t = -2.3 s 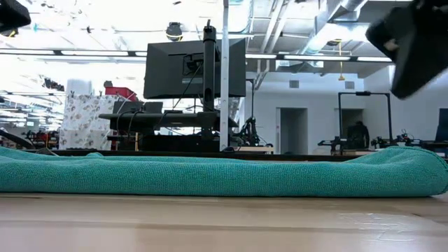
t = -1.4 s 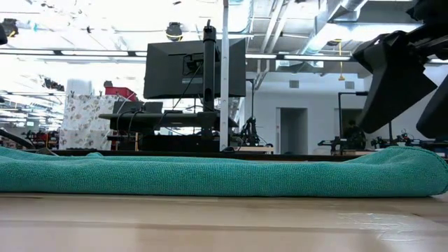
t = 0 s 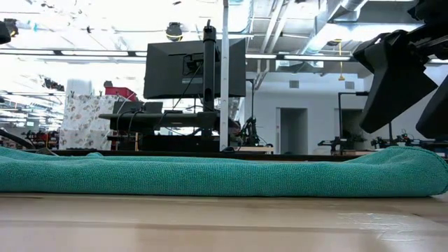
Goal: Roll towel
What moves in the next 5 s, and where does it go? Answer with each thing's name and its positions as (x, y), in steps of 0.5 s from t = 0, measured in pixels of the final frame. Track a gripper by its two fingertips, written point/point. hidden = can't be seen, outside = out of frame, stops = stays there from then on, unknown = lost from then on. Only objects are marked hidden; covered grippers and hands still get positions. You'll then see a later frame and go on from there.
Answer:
teal towel: (214, 174) (214, 174) (214, 174) (214, 175) (214, 175) (214, 175) (217, 187) (223, 133) (221, 161) stops
robot's right gripper: (411, 129)/(362, 127) (404, 133)/(358, 131) (393, 131)/(352, 130) (401, 199)/(356, 176) (379, 196)/(345, 175) (374, 197)/(357, 186) outside outside outside (430, 166)/(426, 171) (388, 138)/(384, 151)

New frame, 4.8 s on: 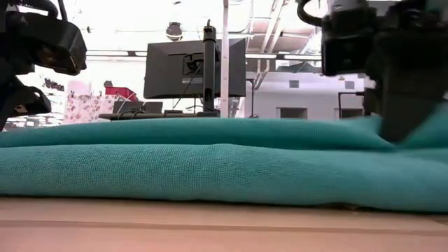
teal towel: (221, 161) (222, 165) (223, 171) (223, 173) (220, 172) stops
robot's left gripper: outside outside (34, 119)/(11, 110) (15, 165)/outside (50, 111)/(29, 99) (59, 46)/(23, 30) outside (30, 113)/outside (9, 159)/outside (8, 176)/outside (13, 175)/outside
robot's right gripper: (387, 137)/(384, 146) (391, 135)/(383, 162) (387, 89)/(373, 128) (395, 169)/(373, 185) outside/(341, 51) (350, 4)/(317, 36) (419, 81)/(366, 86) (368, 92)/(339, 93) (354, 85)/(329, 90) (367, 160)/(329, 140) (353, 202)/(324, 171)

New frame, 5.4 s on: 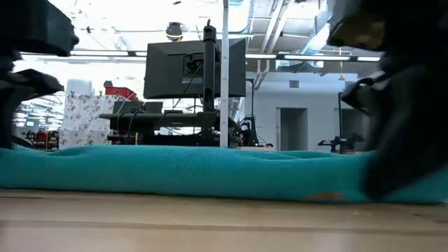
teal towel: (217, 172) (221, 136) (221, 132) (207, 137) (190, 148) (182, 155) (180, 156) (181, 155) (179, 156) (170, 156) (176, 156)
robot's left gripper: outside outside outside (3, 132)/(3, 132) (60, 144)/(60, 144) (77, 159)/(76, 159) (103, 136)/(97, 130) (95, 96)/(89, 84) (52, 137)/(43, 127) (30, 154)/(20, 146) (63, 137)/(57, 127)
robot's right gripper: (390, 201)/(386, 200) outside (395, 91)/(395, 92) (334, 103)/(334, 103) (326, 126)/(326, 127) (306, 151)/(308, 156) (286, 125)/(291, 136) (277, 62)/(278, 77) (290, 118)/(290, 118) (311, 151)/(311, 151) (290, 76)/(290, 76)

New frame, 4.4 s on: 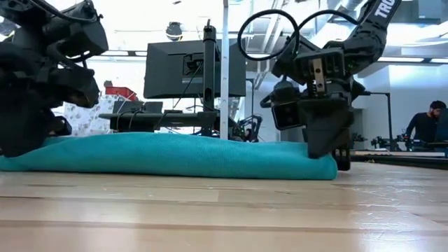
teal towel: (169, 156) (171, 156) (193, 157) (197, 158) stops
robot's left gripper: (19, 163)/(7, 156) (55, 140)/(47, 131) (74, 131)/(68, 121) (59, 132)/(52, 122) (92, 108)/(85, 98) (127, 42)/(126, 41) (125, 31)/(124, 28) (131, 34)/(131, 31) (140, 18)/(140, 15) (128, 34)/(127, 31) (110, 38)/(107, 36)
robot's right gripper: (312, 152)/(312, 152) (313, 101)/(313, 101) (266, 135)/(266, 135) (302, 148)/(302, 148) (270, 108)/(270, 108) (294, 22)/(294, 22) (351, 13)/(351, 13) (370, 41)/(370, 41) (353, 69)/(353, 69) stops

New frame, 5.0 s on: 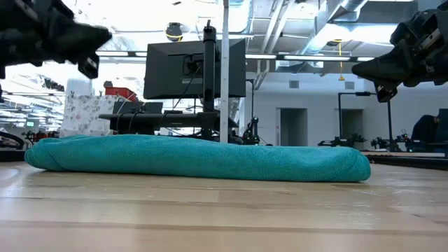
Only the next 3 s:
robot's left gripper: (110, 38)/(107, 36) (115, 63)/(113, 61) stops

